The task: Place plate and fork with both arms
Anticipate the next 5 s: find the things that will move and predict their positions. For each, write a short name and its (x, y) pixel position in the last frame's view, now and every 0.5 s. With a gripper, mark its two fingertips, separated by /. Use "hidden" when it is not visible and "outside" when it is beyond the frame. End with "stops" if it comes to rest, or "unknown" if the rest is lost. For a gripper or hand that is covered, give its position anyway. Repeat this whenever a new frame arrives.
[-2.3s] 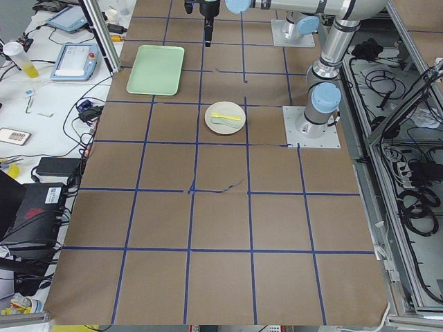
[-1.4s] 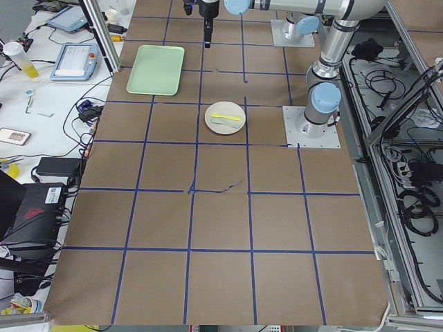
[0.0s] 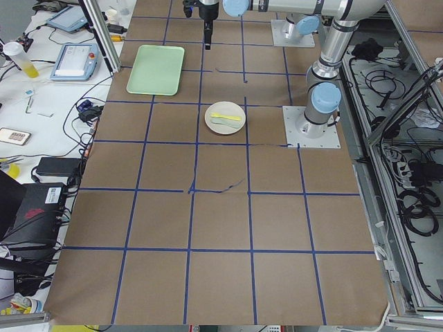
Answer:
round white plate: (225, 118) (225, 118) (225, 118) (225, 118) (223, 117) (218, 115) (213, 114) (201, 105) (178, 86) (161, 72) (151, 64)
yellow plastic fork: (226, 116) (226, 116) (226, 116) (226, 116) (224, 116) (218, 115) (213, 113) (201, 105) (179, 86) (161, 71) (152, 63)
pale green spoon: (225, 122) (225, 122) (225, 122) (225, 122) (223, 122) (218, 120) (213, 119) (202, 110) (180, 91) (163, 76) (154, 68)
right gripper: (207, 50)/(207, 47) (206, 71)/(206, 68) (208, 95)/(208, 91) (214, 122)/(214, 118) (216, 136)/(216, 132) (213, 133)/(213, 130) (209, 131)/(209, 128) (198, 122)/(198, 120) (177, 103)/(177, 101) (160, 89)/(160, 87) (150, 81)/(150, 79)

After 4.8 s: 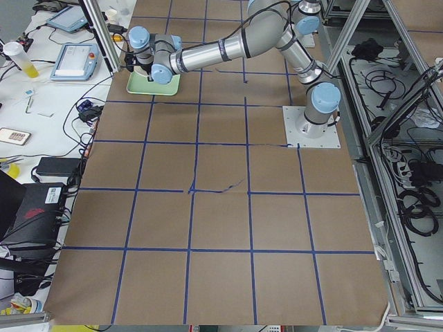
right gripper: (150, 81)/(150, 79) (150, 82)/(150, 79) (151, 82)/(151, 79) (160, 79)/(160, 76) (172, 75)/(172, 71) (194, 61)/(194, 58) (203, 56)/(203, 53) (207, 54)/(207, 51) stops

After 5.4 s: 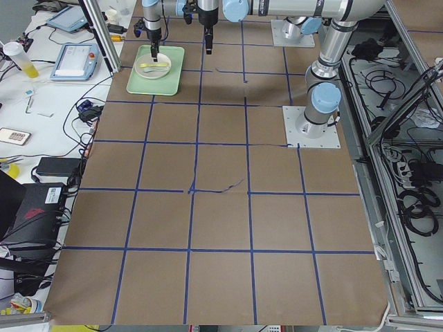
yellow plastic fork: (154, 65) (154, 65) (154, 65) (154, 65) (153, 64) (151, 55) (150, 47) (156, 51) stops
left gripper: (155, 62)/(155, 59) (157, 64)/(157, 61) (159, 67)/(159, 64) (160, 67)/(160, 64) (160, 65)/(160, 63) (158, 57)/(158, 55) (156, 49)/(156, 47) (161, 52)/(161, 50) outside outside outside

